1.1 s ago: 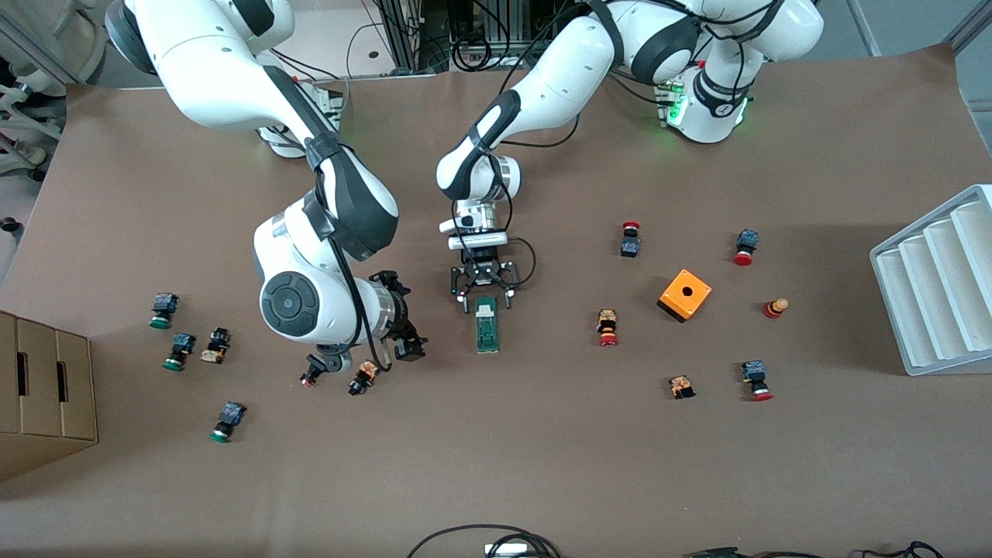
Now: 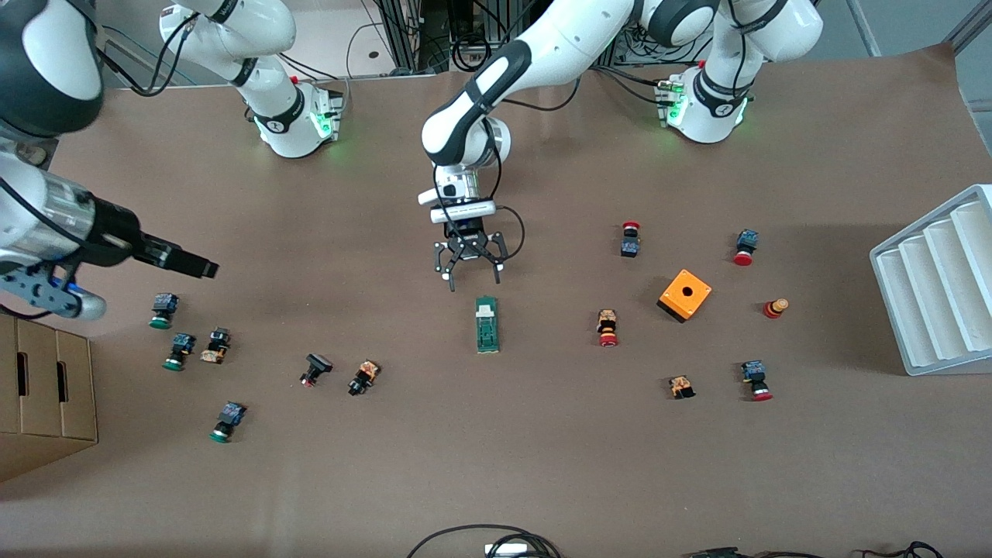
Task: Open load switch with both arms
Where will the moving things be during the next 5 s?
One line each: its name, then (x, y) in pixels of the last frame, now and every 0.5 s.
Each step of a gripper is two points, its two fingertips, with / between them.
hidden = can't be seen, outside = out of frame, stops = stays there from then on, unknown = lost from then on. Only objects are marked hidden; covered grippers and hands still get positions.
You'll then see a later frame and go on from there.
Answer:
robot's left gripper: (454, 295)/(496, 287) (461, 281)/(505, 270) (483, 272)/(528, 260) (522, 257)/(570, 245) (546, 259)/(597, 250) (586, 246)/(649, 239) (639, 233)/(711, 222) (705, 229)/(779, 214) (784, 243)/(857, 227) (855, 258)/(919, 238) (890, 266)/(947, 247)
robot's right gripper: (173, 254)/(217, 273) (64, 243)/(116, 242) (33, 252)/(93, 246) (42, 252)/(103, 244) (51, 252)/(112, 243) (48, 251)/(110, 242) (68, 261)/(131, 249) (71, 265)/(134, 253) stops

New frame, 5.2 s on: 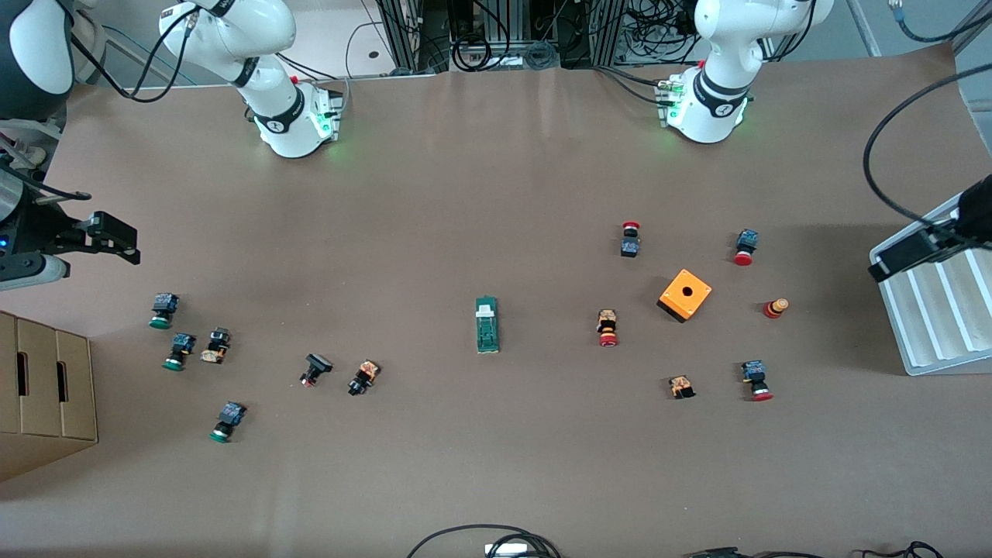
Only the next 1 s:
robot's left gripper: (878, 275)/(933, 256) (908, 283)/(964, 267) (939, 276)/outside

